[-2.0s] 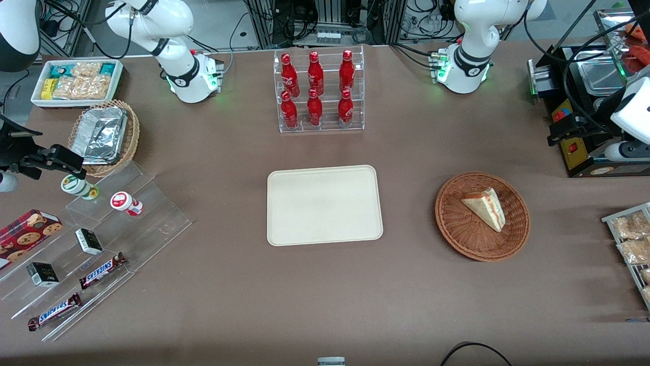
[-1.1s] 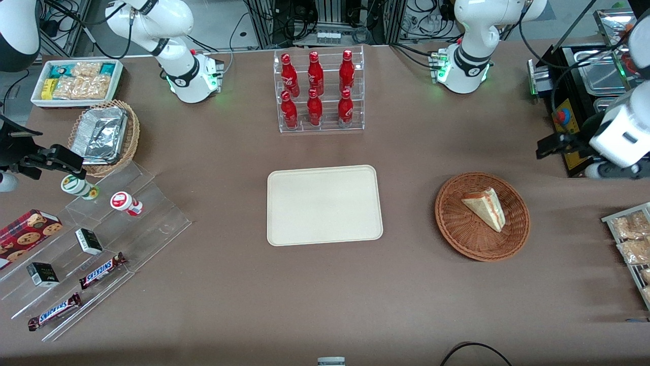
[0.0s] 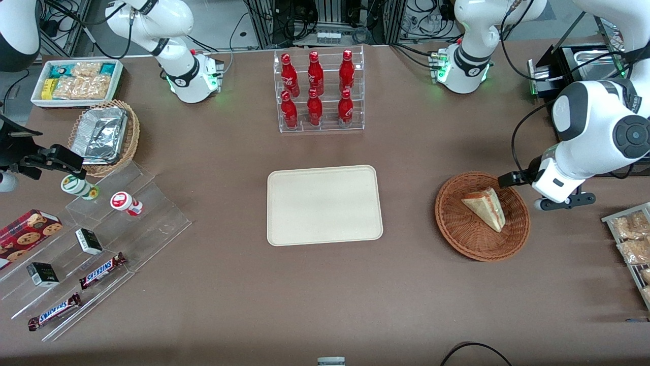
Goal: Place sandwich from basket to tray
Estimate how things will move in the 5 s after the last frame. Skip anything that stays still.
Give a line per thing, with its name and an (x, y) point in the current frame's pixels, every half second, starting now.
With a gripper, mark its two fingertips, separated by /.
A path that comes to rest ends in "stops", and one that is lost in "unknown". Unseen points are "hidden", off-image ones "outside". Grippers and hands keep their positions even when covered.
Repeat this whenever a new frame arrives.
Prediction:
triangular sandwich: (485, 207) (485, 207) (485, 207) (485, 207) (485, 207) (485, 207) (485, 207) (485, 207) (482, 207) (440, 206) (398, 206)
gripper: (502, 185)/(532, 180) (493, 198)/(517, 182) (492, 206)/(509, 186) (485, 208)/(502, 189) (482, 208)/(499, 189) (480, 208)/(496, 188) (478, 207)/(492, 190) (482, 202)/(486, 197) (482, 199)/(485, 196) (448, 190)/(452, 188) (402, 184)/(406, 183)

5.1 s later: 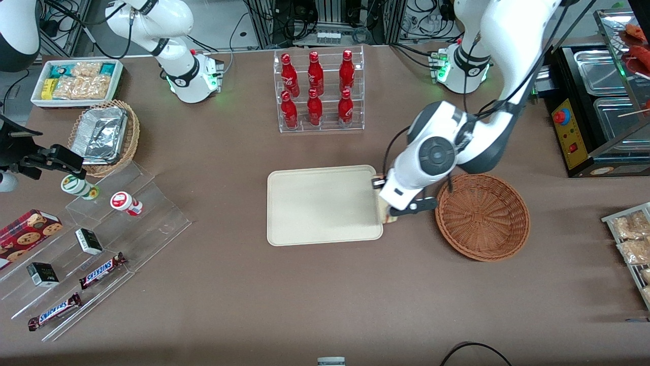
triangular sandwich: (386, 205) (352, 205) (345, 205) (338, 205) stops
gripper: (387, 185)/(392, 184) (353, 187)/(358, 187) (336, 194)/(341, 193) (333, 193)/(337, 192) (331, 193)/(335, 192) (330, 194)/(337, 192) (320, 198)/(344, 192) (322, 196)/(351, 188) (357, 189)/(390, 188) (423, 187)/(460, 186) (464, 181)/(501, 181)

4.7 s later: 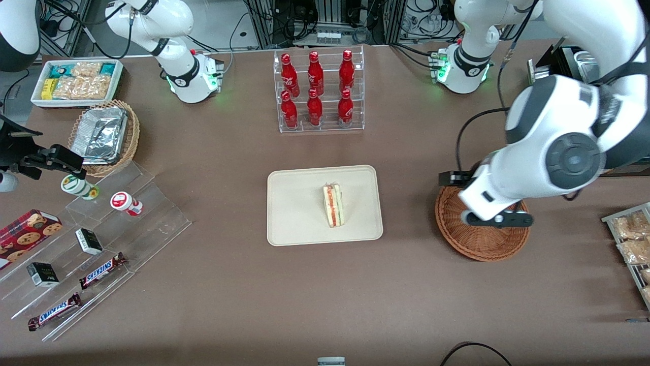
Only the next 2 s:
gripper: (446, 182)/(483, 183) (474, 180)/(511, 180) (504, 154)/(543, 155) (516, 135)/(556, 133) (537, 123)/(578, 119)

